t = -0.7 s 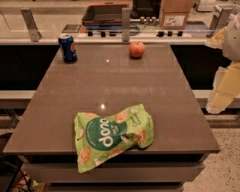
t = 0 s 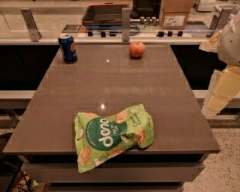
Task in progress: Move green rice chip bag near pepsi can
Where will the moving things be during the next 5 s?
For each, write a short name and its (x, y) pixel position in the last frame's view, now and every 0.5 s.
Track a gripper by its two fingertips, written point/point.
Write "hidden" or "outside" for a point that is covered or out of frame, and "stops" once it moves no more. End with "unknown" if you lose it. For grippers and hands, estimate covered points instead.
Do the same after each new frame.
green rice chip bag: (112, 134) (112, 134) (112, 134) (112, 134) (112, 134) (112, 134) (112, 135) (112, 136) (115, 134) (117, 128) (118, 113)
robot gripper: (200, 48)/(207, 114) (177, 63)/(188, 126) (158, 77)/(169, 137) (141, 89)/(151, 147) (130, 96)/(142, 153) (130, 101)/(140, 149) (130, 105)/(139, 145) (130, 106)/(138, 141) (131, 104)/(140, 137) (133, 99)/(141, 129) (135, 87)/(142, 114)

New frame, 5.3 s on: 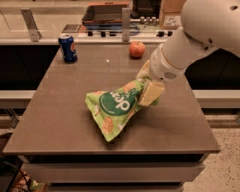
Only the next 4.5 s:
green rice chip bag: (120, 103) (116, 87) (112, 71) (110, 62) (108, 59) (102, 59) (97, 60) (96, 61) stops
robot gripper: (136, 80)/(143, 105) (132, 67)/(136, 88) (128, 55)/(129, 71) (125, 47)/(126, 61) (121, 43)/(123, 57) (115, 43)/(117, 58) (110, 44)/(113, 59) (108, 45)/(111, 60) stops

